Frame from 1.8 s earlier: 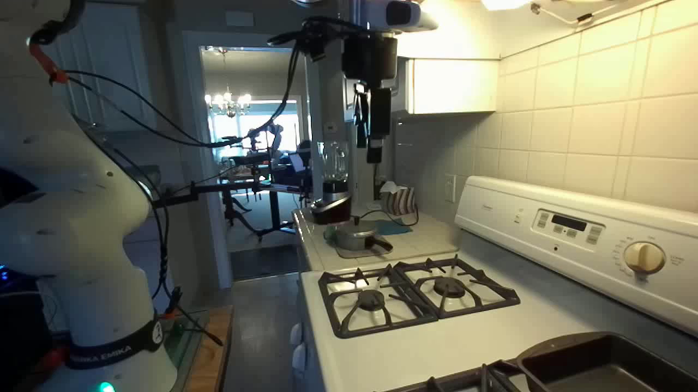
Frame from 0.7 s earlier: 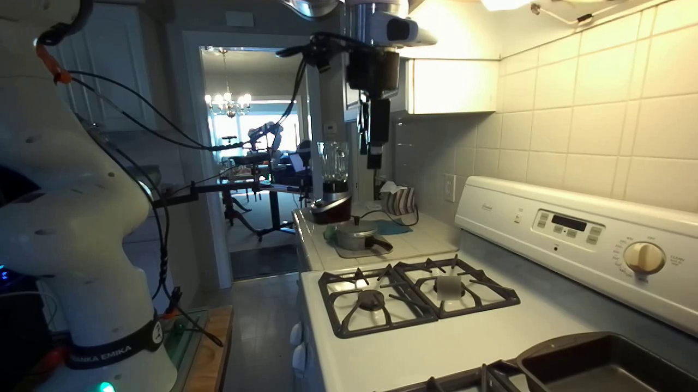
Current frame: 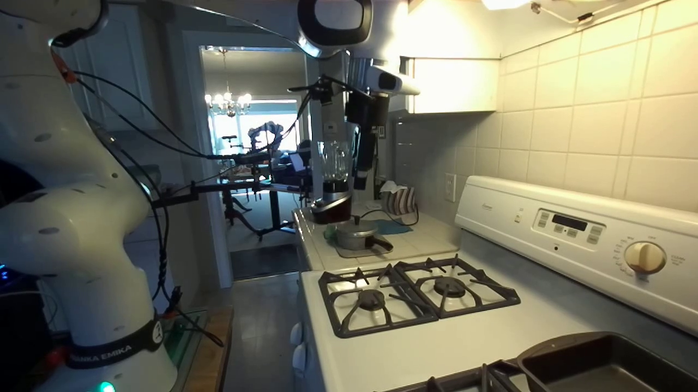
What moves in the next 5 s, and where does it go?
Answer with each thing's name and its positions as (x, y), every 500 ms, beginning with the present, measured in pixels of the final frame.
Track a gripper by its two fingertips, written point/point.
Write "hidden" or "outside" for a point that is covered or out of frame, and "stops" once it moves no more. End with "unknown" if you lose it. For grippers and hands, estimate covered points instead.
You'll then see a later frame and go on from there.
gripper: (360, 190)/(358, 179) (336, 210)/(340, 195) (339, 221)/(347, 204) (343, 221)/(348, 207) (350, 217)/(349, 207) (351, 218)/(350, 208) (353, 215)/(355, 208) (344, 213)/(342, 207) (348, 214)/(343, 208) (347, 215)/(340, 209) (358, 217)/(348, 210)

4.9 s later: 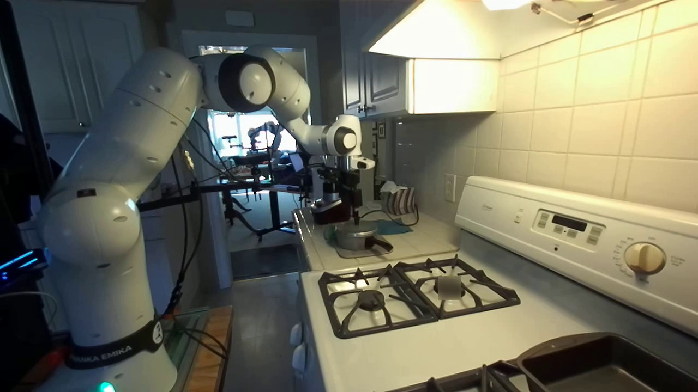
metal pot lid with knob: (357, 228) (357, 228) (357, 228) (357, 228) (357, 226) (357, 221) (357, 216) (354, 215) (351, 210) (347, 210) (338, 211)
gripper: (356, 216)/(347, 210) (362, 219)/(354, 214) (367, 218)/(360, 213) (368, 220)/(358, 214) (364, 224)/(358, 221) (362, 221)/(359, 219) (360, 210)/(357, 209) (359, 210)/(356, 209) (355, 205)/(351, 205) (351, 203)/(348, 203) (343, 204)/(339, 204)

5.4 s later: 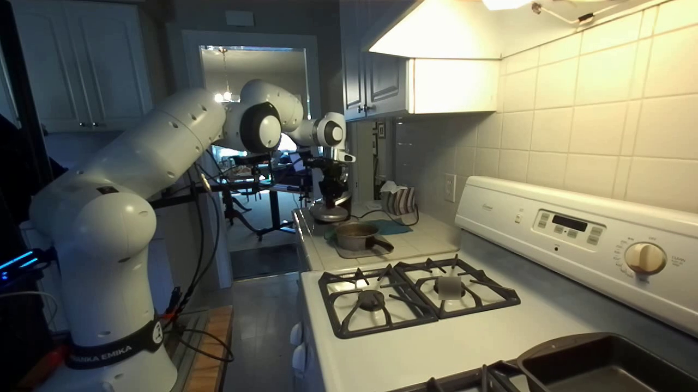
metal pot lid with knob: (329, 212) (323, 217) (324, 224) (325, 226) stops
gripper: (334, 207)/(330, 206) (327, 212)/(323, 211) (330, 219)/(326, 217) (332, 220)/(329, 218) (333, 219)/(329, 217) (333, 219)/(329, 218) (333, 220)/(329, 218) (336, 222)/(327, 218) (342, 215)/(328, 209) (359, 198)/(347, 193) (389, 204)/(381, 199)

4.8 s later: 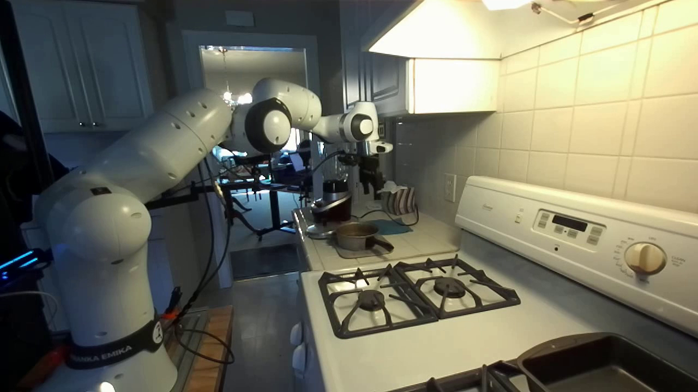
small metal saucepan with black handle: (359, 237) (359, 237) (359, 237) (359, 237) (359, 237) (359, 237) (359, 237) (360, 237) (362, 236) (368, 238) (373, 239)
grey pot holder mat: (360, 247) (360, 247) (360, 247) (360, 247) (360, 247) (360, 247) (360, 247) (362, 247) (364, 247) (369, 248) (374, 249)
gripper: (378, 199)/(368, 194) (389, 215)/(384, 210) (377, 223)/(377, 217) (365, 228)/(366, 219) (358, 238)/(359, 228) (357, 243)/(358, 233) (357, 244)/(358, 238) (355, 244)/(356, 243) (359, 239)/(359, 239) (365, 241)/(365, 240) (370, 241)/(370, 240)

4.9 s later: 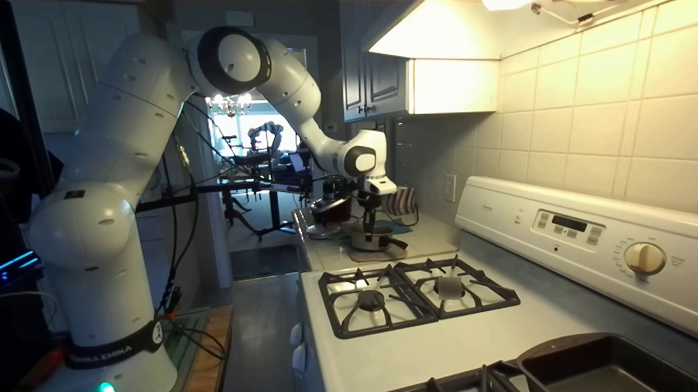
small metal saucepan with black handle: (373, 238) (372, 240) (372, 240) (371, 240) (371, 240) (377, 235) (382, 230) (385, 234) (388, 241) (383, 250) (378, 260)
gripper: (370, 240)/(370, 239) (368, 244)/(370, 240) (364, 249)/(367, 240) (364, 248)/(365, 246) (366, 247)/(366, 246) (372, 243)/(372, 242) (377, 239)/(377, 238) (375, 244)/(376, 243) (373, 250)/(374, 249) (366, 262)/(368, 261) (356, 272)/(358, 271)

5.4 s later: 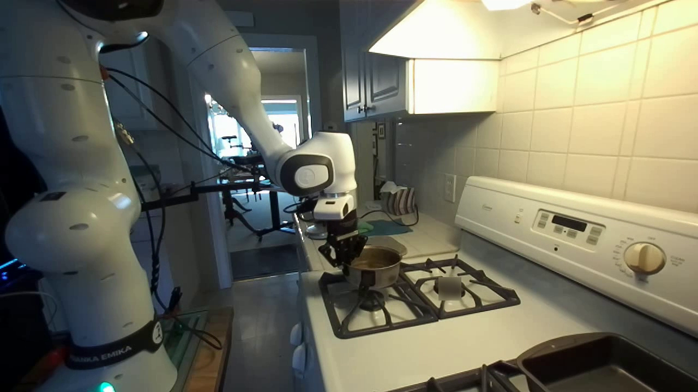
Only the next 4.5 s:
gripper: (347, 274)/(349, 274) (344, 279)/(346, 278) (340, 279)/(352, 275) (335, 263)/(360, 252) (336, 242)/(359, 228) (346, 226)/(357, 212) (353, 234)/(353, 221) (353, 240)/(346, 229) (356, 247)/(349, 234) (364, 249)/(355, 237)

